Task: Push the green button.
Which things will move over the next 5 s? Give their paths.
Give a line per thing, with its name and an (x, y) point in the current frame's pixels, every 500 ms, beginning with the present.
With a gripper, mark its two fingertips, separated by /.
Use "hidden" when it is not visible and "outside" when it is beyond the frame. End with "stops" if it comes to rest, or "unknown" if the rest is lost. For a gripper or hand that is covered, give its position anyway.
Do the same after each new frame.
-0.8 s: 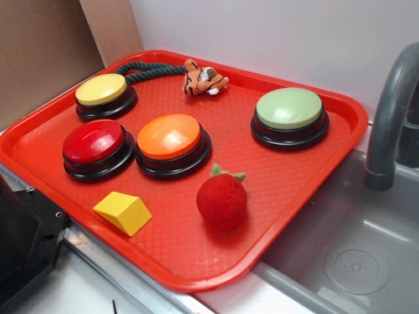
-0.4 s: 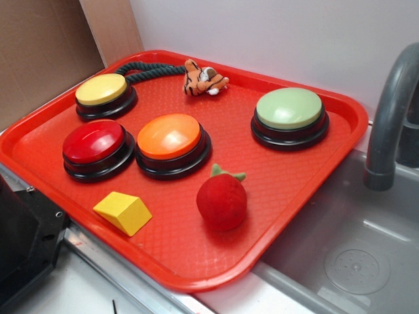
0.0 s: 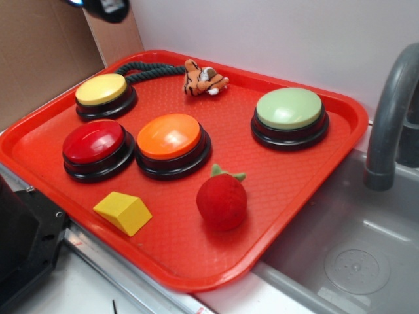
black robot gripper: (76, 5)/(110, 20) (152, 40)/(185, 57) (183, 54)/(216, 76) (217, 71)/(251, 96) (253, 82)/(292, 107) (259, 94)/(297, 120) (259, 96)/(297, 123) (253, 87)/(289, 114) (243, 69)/(276, 99) (224, 51)/(259, 80) (212, 34)/(249, 64)

